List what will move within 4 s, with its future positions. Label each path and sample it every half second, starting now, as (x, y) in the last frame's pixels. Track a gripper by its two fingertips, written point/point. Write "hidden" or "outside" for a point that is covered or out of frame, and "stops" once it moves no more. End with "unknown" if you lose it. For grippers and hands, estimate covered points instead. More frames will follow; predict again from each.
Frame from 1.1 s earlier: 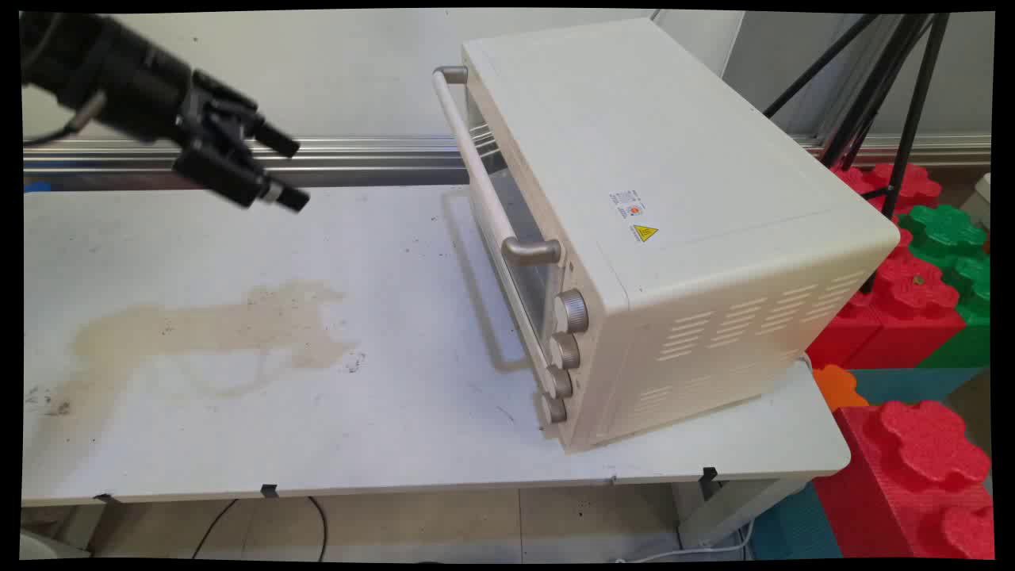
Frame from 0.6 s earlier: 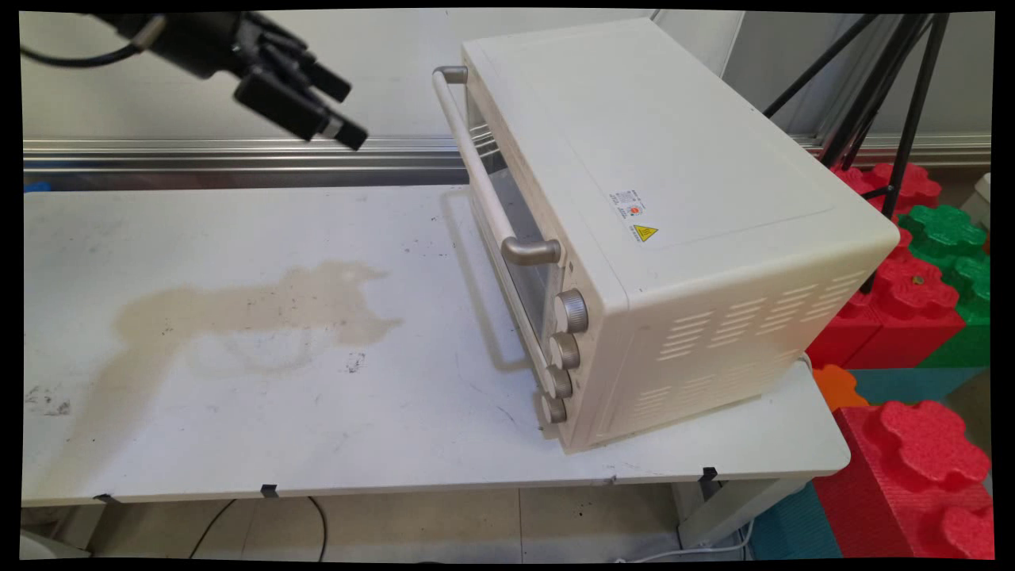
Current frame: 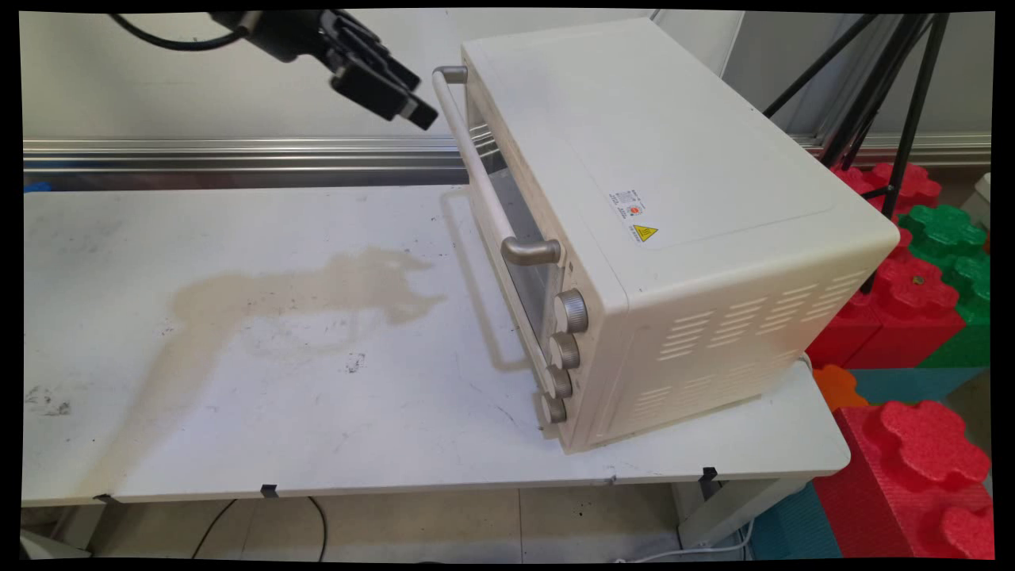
toaster oven glass door with handle: (506, 216) (506, 216) (506, 216) (504, 216) (497, 218) (480, 227) (459, 238) (442, 250) (430, 264)
black robot gripper: (433, 121)/(417, 82) (464, 118)/(460, 107) (489, 137)/(486, 128) (498, 158)/(494, 148) (487, 173)/(483, 164) (456, 198)/(453, 188) (419, 226)/(416, 216) (390, 252)/(387, 241) (365, 274)/(363, 261)

